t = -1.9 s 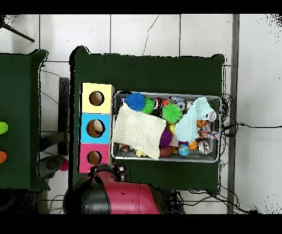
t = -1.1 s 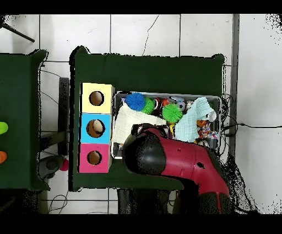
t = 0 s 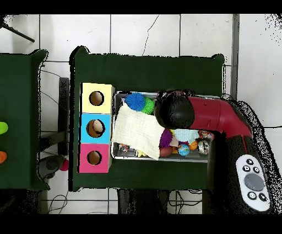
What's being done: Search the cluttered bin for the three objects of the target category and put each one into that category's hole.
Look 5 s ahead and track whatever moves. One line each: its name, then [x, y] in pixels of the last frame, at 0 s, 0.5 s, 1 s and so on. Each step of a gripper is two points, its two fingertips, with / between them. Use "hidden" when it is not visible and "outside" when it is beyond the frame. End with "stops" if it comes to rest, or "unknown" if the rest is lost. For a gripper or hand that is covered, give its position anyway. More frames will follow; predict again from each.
gripper: [170, 92]/[181, 91] [173, 82]/[183, 81] [173, 78]/[183, 77] [173, 80]/[182, 79] [171, 81]/[181, 79] [170, 83]/[180, 81] [171, 84]/[180, 82] [173, 86]/[182, 84] [175, 90]/[184, 89] [173, 93]/[182, 91] [170, 97]/[179, 96]

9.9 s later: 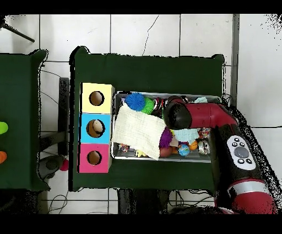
clear plastic-wrapped item: hidden [177, 103] [177, 103] [177, 104] [177, 105] [178, 105] [179, 105] [182, 106] [185, 106] stops
gripper: [170, 98]/[179, 96] [167, 101]/[175, 99] [167, 101]/[175, 99] [167, 102]/[175, 100] [168, 102]/[175, 100] [169, 102]/[177, 100] [172, 102]/[180, 100] [177, 103]/[185, 100] [182, 105]/[190, 103] stops

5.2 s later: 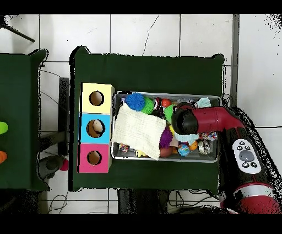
gripper: [182, 105]/[190, 103] [182, 105]/[190, 102] [182, 104]/[190, 102] [183, 104]/[191, 102] [184, 103]/[191, 101] [185, 103]/[191, 101] [185, 103]/[191, 101] [188, 107]/[193, 106] [191, 109]/[191, 109] [190, 110]/[190, 110] [190, 111]/[190, 111]

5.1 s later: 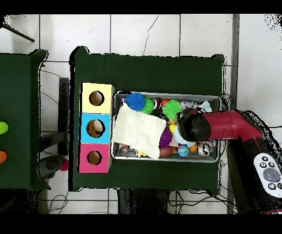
clear plastic-wrapped item: [189, 108] [189, 107] [188, 104] [184, 103] [165, 106] [145, 116] [133, 125] [126, 132] [118, 137] [111, 141] [105, 144]
gripper: [190, 111]/[190, 111] [189, 110]/[189, 110] [187, 107]/[187, 107] [183, 105]/[183, 105] [164, 111]/[164, 111] [146, 118]/[146, 118] [133, 128]/[133, 128] [125, 135]/[125, 135] [115, 140]/[115, 140] [107, 144]/[107, 144] [103, 146]/[103, 146]

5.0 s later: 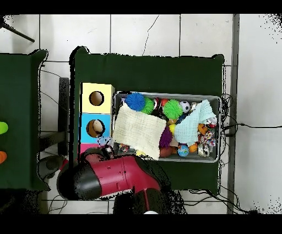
clear plastic-wrapped item: [105, 144] [100, 149] [90, 148] stops
gripper: [103, 146]/[103, 146] [97, 151]/[97, 151] [94, 150]/[94, 150] [93, 147]/[93, 147] [92, 148]/[92, 148] [97, 149]/[97, 149] [98, 152]/[98, 152] [98, 155]/[98, 155] [98, 154]/[98, 154] [98, 156]/[98, 156] [97, 162]/[97, 162]

